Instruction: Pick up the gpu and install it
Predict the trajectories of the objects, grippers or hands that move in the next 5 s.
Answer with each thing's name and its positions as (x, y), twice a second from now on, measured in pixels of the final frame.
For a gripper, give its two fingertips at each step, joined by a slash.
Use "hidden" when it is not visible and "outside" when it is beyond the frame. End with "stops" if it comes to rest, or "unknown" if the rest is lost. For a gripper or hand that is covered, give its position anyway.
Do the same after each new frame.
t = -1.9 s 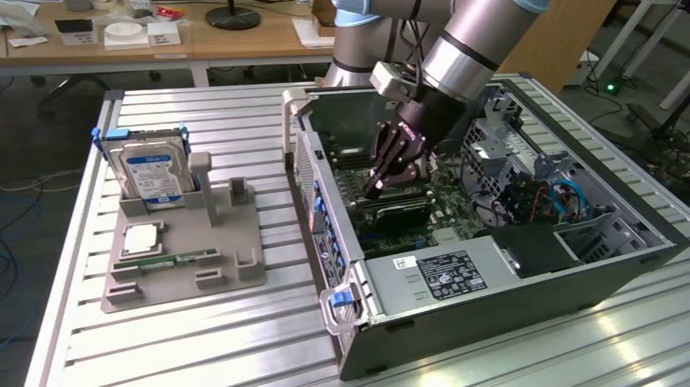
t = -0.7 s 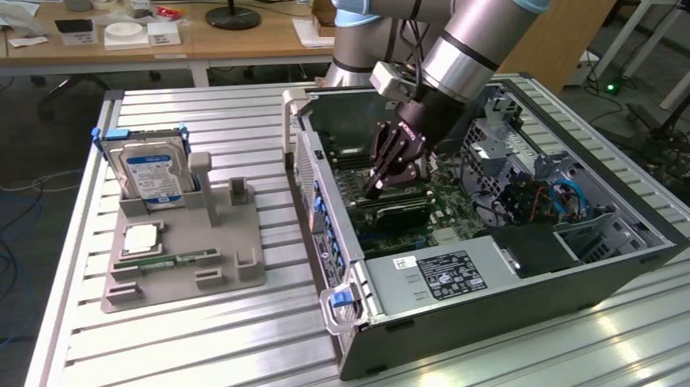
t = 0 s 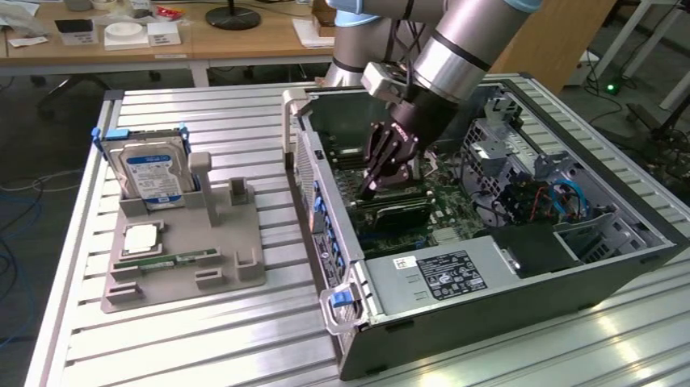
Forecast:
gripper: (363, 197)/(364, 198) (363, 197)/(363, 198) (362, 198)/(362, 198) (359, 198)/(360, 199) (356, 199)/(356, 199) (349, 201)/(349, 201) (349, 204)/(349, 204) (346, 204)/(346, 204) stops

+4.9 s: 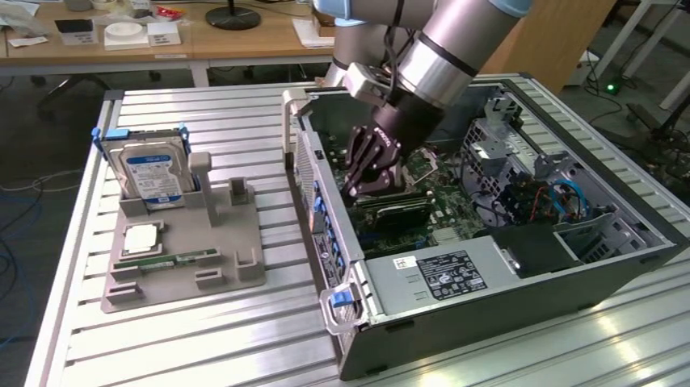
gripper: (343, 204)/(343, 204) (342, 206)/(342, 206) (341, 202)/(341, 203) (341, 200)/(341, 201) (343, 200)/(344, 200) (351, 202)/(351, 202) (356, 204)/(356, 204) (359, 205)/(359, 206) (357, 207)/(357, 208) (357, 212)/(357, 212) (356, 217)/(356, 217)

